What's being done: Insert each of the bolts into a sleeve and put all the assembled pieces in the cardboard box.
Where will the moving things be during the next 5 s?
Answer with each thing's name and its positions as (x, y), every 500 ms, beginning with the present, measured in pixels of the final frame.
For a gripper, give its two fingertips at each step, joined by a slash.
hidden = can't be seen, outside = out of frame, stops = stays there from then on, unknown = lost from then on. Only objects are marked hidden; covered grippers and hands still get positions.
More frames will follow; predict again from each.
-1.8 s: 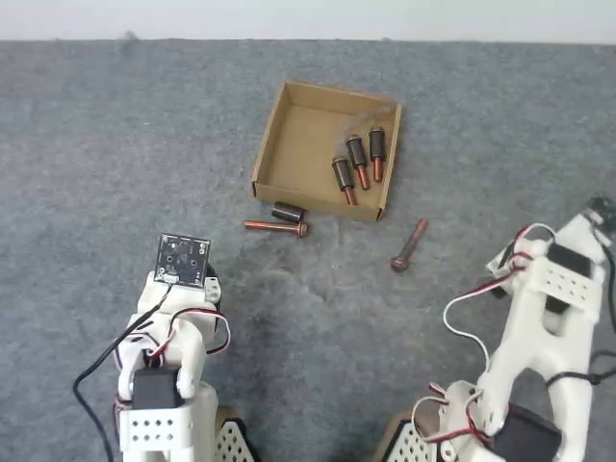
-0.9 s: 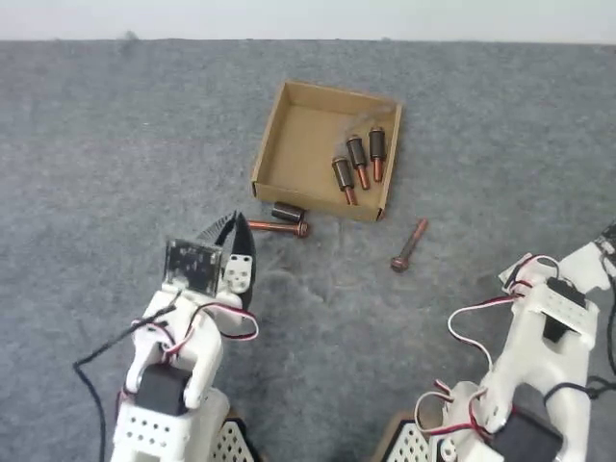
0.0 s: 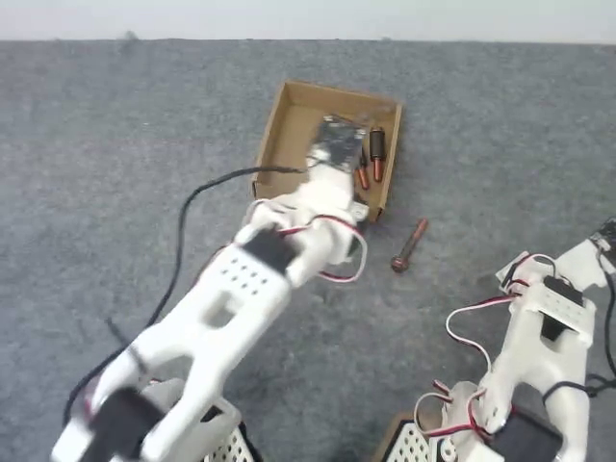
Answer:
copper bolt: (409, 246) (409, 246) hidden (409, 246) (409, 246) hidden hidden (358, 287) (337, 296) stops
left gripper: (339, 210)/(358, 214) (377, 241)/(400, 248) (387, 248)/(410, 260) (388, 251)/(411, 264) (387, 253)/(410, 265) (390, 254)/(408, 265) (387, 260)/(397, 271) (351, 276)/(353, 287) (321, 280)/(325, 295) (315, 271)/(332, 286) (305, 283)/(335, 290)

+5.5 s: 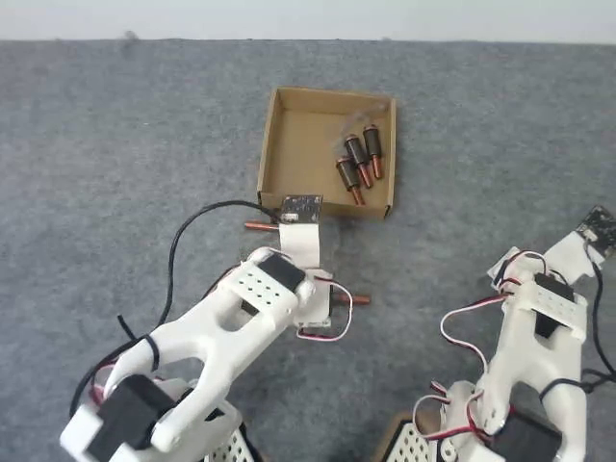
copper bolt: (335, 297) (335, 297) (343, 287) (350, 275) (350, 275) (348, 276) (343, 283) (347, 293) (348, 297) (345, 297) (324, 288)
left gripper: (298, 305)/(326, 305) (300, 300)/(328, 299) (306, 280)/(333, 276) (324, 267)/(351, 262) (335, 274)/(362, 272) (327, 270)/(353, 264) (329, 270)/(355, 266) (334, 276)/(359, 273) (338, 278)/(360, 277) (339, 278)/(354, 278) (320, 270)/(331, 271)

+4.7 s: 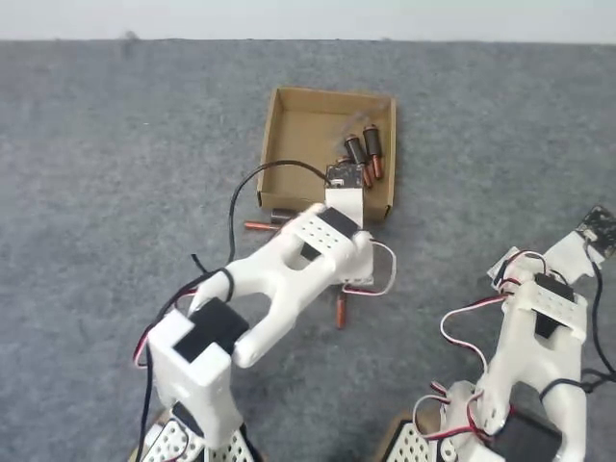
copper bolt: (343, 296) (311, 283) (251, 286) hidden hidden (202, 273) (201, 272) (200, 271) (200, 271) (200, 271) (197, 256)
black sleeve: hidden hidden hidden hidden (462, 156) (398, 138) (356, 147) (315, 156) (314, 218) (323, 238) (321, 240)
left gripper: (339, 277)/(350, 278) (307, 266)/(319, 267) (243, 270)/(255, 269) (211, 273)/(223, 271) (201, 275)/(213, 272) (194, 268)/(207, 264) (193, 267)/(205, 263) (192, 266)/(204, 262) (192, 266)/(204, 262) (192, 266)/(204, 262) (186, 248)/(199, 243)
right gripper: (505, 295)/(516, 307) (505, 295)/(516, 307) (501, 277)/(513, 288) (482, 224)/(497, 232) (452, 148)/(472, 151) (388, 132)/(408, 130) (346, 143)/(366, 138) (304, 154)/(324, 146) (303, 218)/(324, 211) (313, 236)/(333, 227) (310, 238)/(331, 229)

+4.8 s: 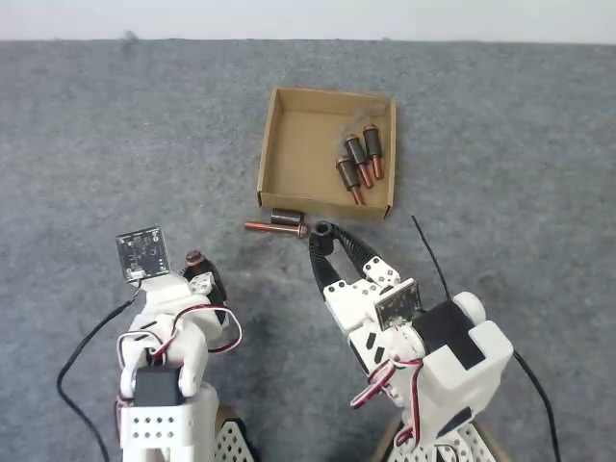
copper bolt: (199, 269) (193, 235) (185, 185) (214, 152) (268, 153) (301, 163) (308, 172) (317, 187) (316, 193) (312, 197) (311, 200)
left gripper: (191, 264)/(203, 260) (178, 224)/(193, 218) (163, 176)/(182, 171) (192, 141)/(212, 136) (250, 140)/(268, 138) (287, 150)/(303, 151) (294, 159)/(310, 160) (304, 175)/(321, 177) (301, 184)/(318, 185) (296, 191)/(314, 192) (294, 195)/(312, 196)

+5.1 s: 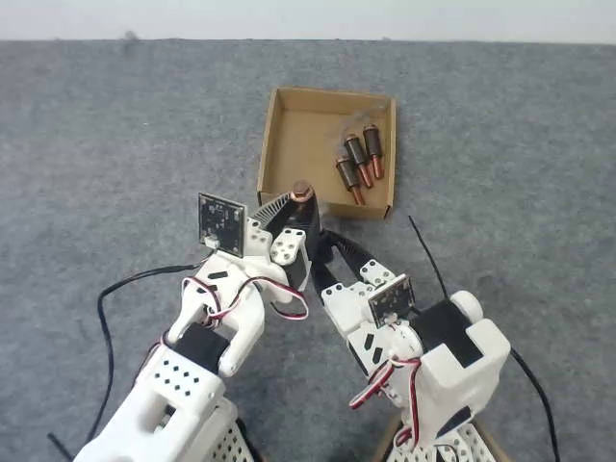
copper bolt: (311, 200) (310, 203) (307, 205) (308, 203) (316, 205) (320, 215) (333, 219) (340, 222) (337, 222) (340, 221) (346, 212)
black sleeve: (322, 245) (324, 246) (325, 244) (325, 235) (326, 233) (328, 234) (336, 229) (340, 227) (337, 226) (340, 225) (345, 215)
left gripper: (294, 196)/(312, 197) (294, 199)/(312, 200) (290, 200)/(308, 201) (290, 194)/(308, 194) (302, 198)/(320, 198) (308, 210)/(326, 212) (315, 215)/(340, 219) (304, 215)/(342, 218) (276, 202)/(323, 202) (225, 208)/(257, 208) (190, 244)/(199, 242)
right gripper: (311, 243)/(331, 234) (313, 244)/(333, 234) (313, 241)/(333, 232) (314, 233)/(334, 224) (316, 231)/(336, 222) (318, 231)/(338, 222) (326, 227)/(347, 218) (330, 224)/(351, 216) (326, 223)/(347, 216) (329, 222)/(350, 214) (334, 212)/(356, 205)

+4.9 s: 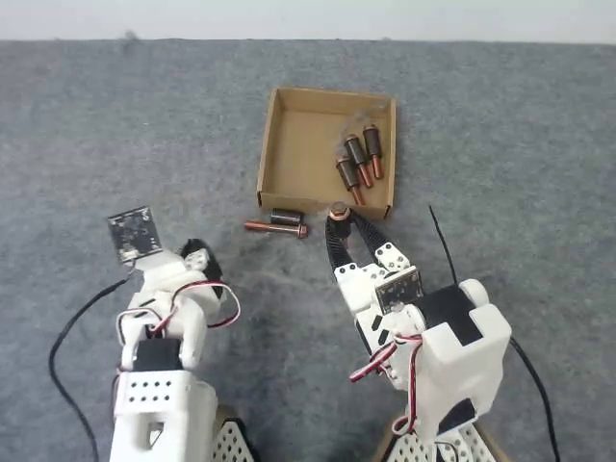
copper bolt: (341, 220) (367, 176) (355, 138) hidden hidden hidden hidden (332, 176) stops
black sleeve: (340, 224) (367, 178) (353, 132) hidden hidden hidden hidden (329, 170) stops
left gripper: (190, 242)/(199, 240) (191, 254)/(197, 252) stops
right gripper: (329, 221)/(350, 214) (355, 176)/(377, 170) (340, 126)/(361, 118) (329, 143)/(349, 135) (317, 159)/(337, 152) (315, 162)/(338, 153) (306, 174)/(328, 163) (284, 210)/(303, 196) (276, 223)/(295, 206) (279, 227)/(295, 208) (281, 227)/(294, 207)

